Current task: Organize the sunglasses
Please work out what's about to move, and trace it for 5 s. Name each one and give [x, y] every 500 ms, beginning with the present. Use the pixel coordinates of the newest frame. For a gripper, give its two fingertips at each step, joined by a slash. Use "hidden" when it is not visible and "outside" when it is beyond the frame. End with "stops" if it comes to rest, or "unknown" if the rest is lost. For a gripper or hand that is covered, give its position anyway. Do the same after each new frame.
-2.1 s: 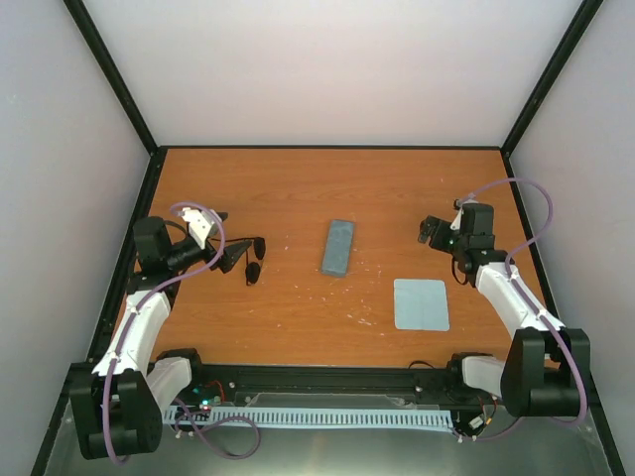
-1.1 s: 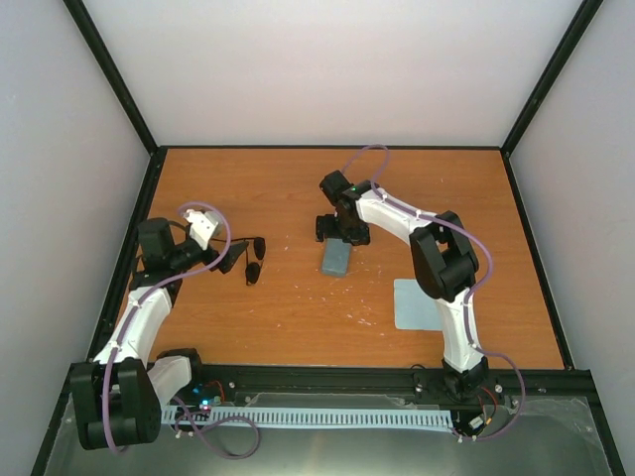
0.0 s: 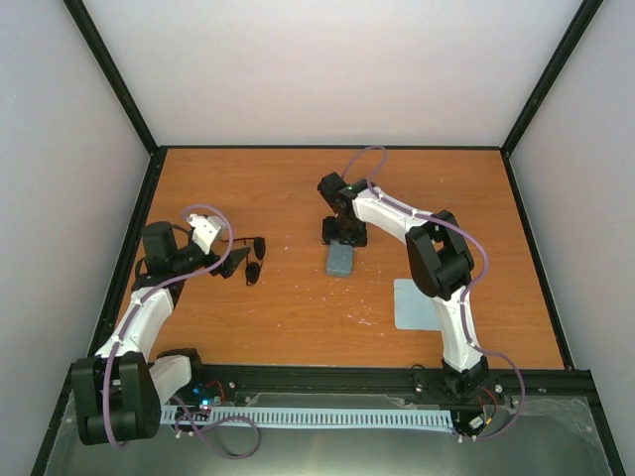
grey glasses case with green lining: [341, 249] [341, 249] [309, 243] [315, 245] [348, 251] [352, 251] [352, 251] [353, 252] [348, 249] [343, 241] [344, 234]
robot's left gripper: [225, 225]/[249, 249] [232, 228]/[253, 255] [253, 236]/[267, 263] [255, 230]/[271, 255] [243, 224]/[264, 250] [242, 223]/[264, 250] [242, 223]/[264, 250] [242, 223]/[264, 250] [241, 223]/[262, 251] stops
robot's right gripper: [329, 244]/[352, 245] [328, 244]/[350, 245] [303, 239]/[320, 239] [302, 225]/[322, 227] [344, 241]/[363, 253] [348, 240]/[364, 255] [345, 236]/[370, 253] [361, 276]/[361, 276] [340, 269]/[340, 269] [319, 248]/[320, 248] [319, 232]/[346, 225]

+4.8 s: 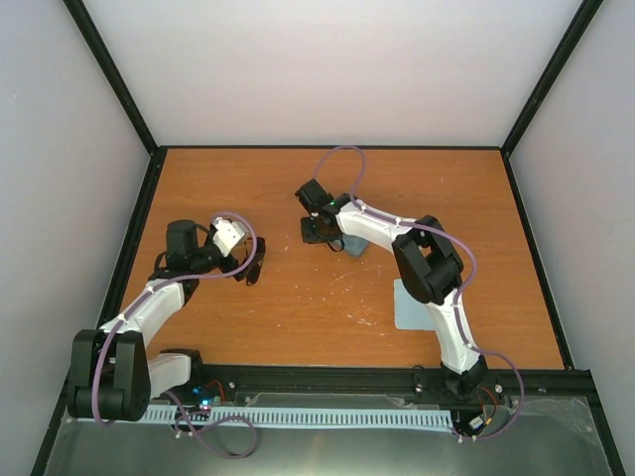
grey glasses case with green lining: [343, 236] [345, 231] [346, 228] [346, 228] [346, 228] [345, 228] [314, 221] [298, 229] [292, 234] [299, 238] [304, 237]
robot's left gripper: [241, 228]/[263, 255] [240, 227]/[262, 255] [240, 228]/[261, 256] [239, 229]/[261, 256] [240, 230]/[261, 257] [240, 230]/[262, 258] [268, 231]/[283, 260] [274, 221]/[287, 247] [275, 217]/[288, 244] [283, 220]/[295, 249] [285, 220]/[297, 252]
robot's right gripper: [312, 236]/[319, 235] [350, 210]/[380, 197] [337, 238]/[362, 222] [336, 241]/[362, 224] [338, 243]/[361, 227] [340, 241]/[357, 230] [312, 232]/[325, 225] [295, 242]/[305, 236] [291, 246]/[301, 240] [298, 251]/[308, 245] [303, 249]/[314, 243]

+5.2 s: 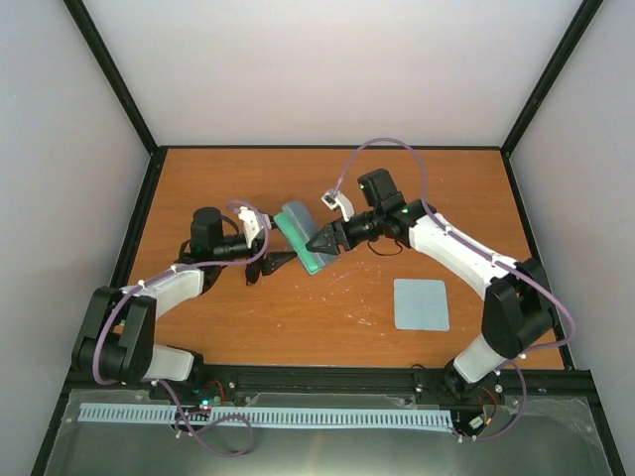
grey glasses case with green lining: [306, 237] [316, 223] [332, 234] [335, 238] [337, 238] [339, 239] [335, 241] [339, 240] [347, 228] [355, 218] [354, 230]
robot's left gripper: [286, 222]/[297, 254] [282, 224]/[297, 254] [270, 222]/[289, 250] [269, 222]/[288, 250] [270, 222]/[289, 251] [270, 225]/[289, 254] stops
robot's right gripper: [306, 247]/[317, 241] [313, 233]/[323, 228] [332, 242]/[343, 245] [337, 238]/[347, 242] [337, 241]/[350, 244] [342, 242]/[359, 242] [332, 257]/[353, 250] [354, 253]/[360, 251] [364, 240]/[367, 238] [381, 218]/[383, 214] [372, 223]/[373, 219]

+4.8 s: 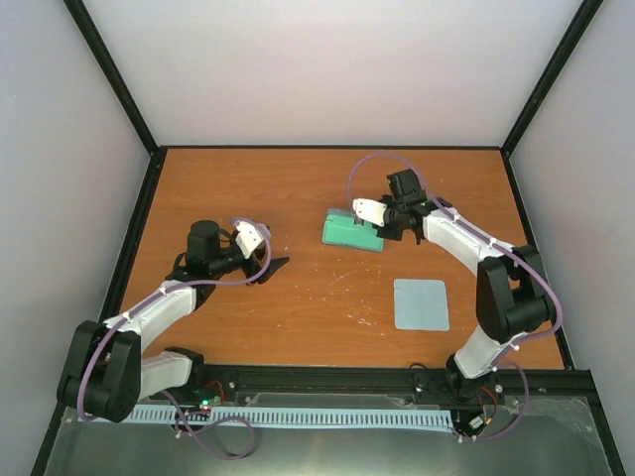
grey glasses case with green lining: [353, 230] [354, 230] [357, 219] stops
light blue cleaning cloth: [421, 304] [421, 304] [421, 304] [421, 304] [421, 304] [421, 304] [421, 304] [421, 304] [398, 303] [361, 303] [348, 296]
robot's left gripper: [269, 228]/[287, 258] [268, 230]/[287, 259] [269, 230]/[288, 259] [269, 229]/[288, 258] [272, 222]/[291, 249] [276, 217]/[295, 243] [277, 218]/[295, 244] [276, 222]/[294, 248] [275, 224]/[293, 250] [273, 226]/[292, 254] [274, 228]/[293, 256]
robot's right gripper: [374, 222]/[375, 217] [372, 222]/[373, 217] [374, 214]/[375, 205] [373, 207]/[378, 190] [395, 207]/[416, 192] [410, 243]/[434, 242] [421, 266]/[435, 268] [408, 296]/[415, 297] [380, 295]/[389, 296] [343, 300]/[351, 301] [327, 283]/[344, 286]

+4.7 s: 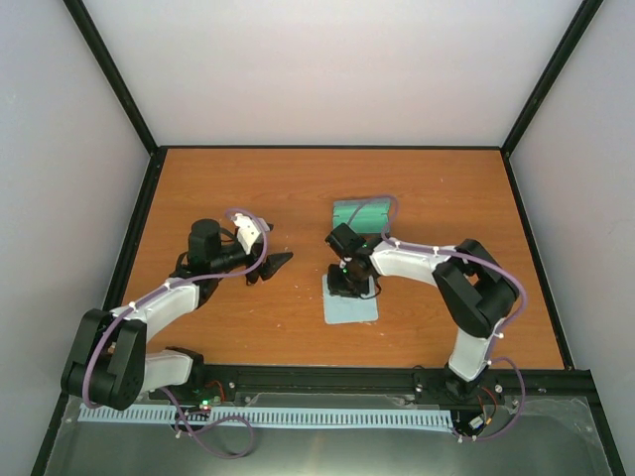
light blue cleaning cloth: [350, 298] [348, 295] [345, 293] [345, 293] [345, 293] [345, 293] [345, 293] [348, 290] [351, 286] stops
robot's left gripper: [274, 227]/[292, 254] [276, 230]/[294, 257] [278, 226]/[295, 252] [278, 226]/[295, 252] [277, 225]/[295, 252] [287, 232]/[301, 258] [305, 230]/[314, 250] [309, 219]/[319, 237] [318, 228]/[327, 243] [328, 252]/[335, 267] [327, 257]/[332, 269]
robot's right gripper: [331, 293]/[340, 294] [340, 267]/[356, 268] [373, 269]/[386, 269] [363, 272]/[375, 271] [361, 273]/[365, 273] [364, 274]/[364, 274] [360, 272]/[360, 272] [369, 267]/[369, 267] [367, 266]/[367, 266] [369, 260]/[369, 260] [370, 261]/[370, 261]

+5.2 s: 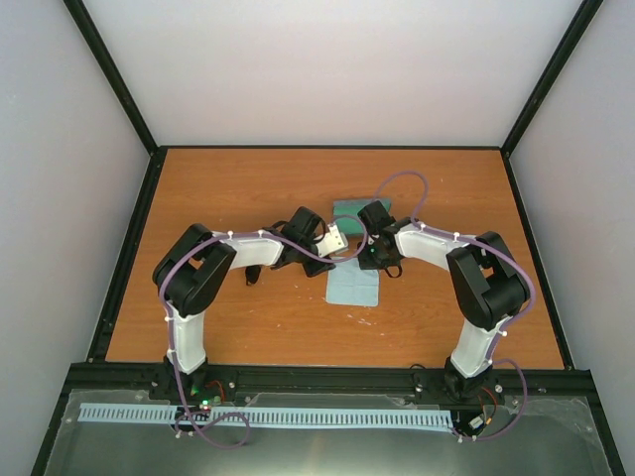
robot's left gripper: [329, 255]/[334, 267] [334, 263]/[335, 264] [330, 256]/[336, 270] [336, 250]/[340, 259] [335, 257]/[338, 263] [337, 258]/[337, 259] [338, 251]/[339, 252] [333, 259]/[334, 260] [328, 270]/[329, 271] [327, 274]/[328, 277] [323, 273]/[326, 279]
robot's right gripper: [370, 262]/[370, 262] [371, 264]/[371, 264] [372, 263]/[372, 263] [373, 263]/[373, 263] [374, 263]/[374, 263] [373, 263]/[373, 263] [369, 257]/[369, 257] [369, 266]/[369, 266] [369, 277]/[369, 277] [363, 284]/[364, 284] [360, 294]/[364, 293]

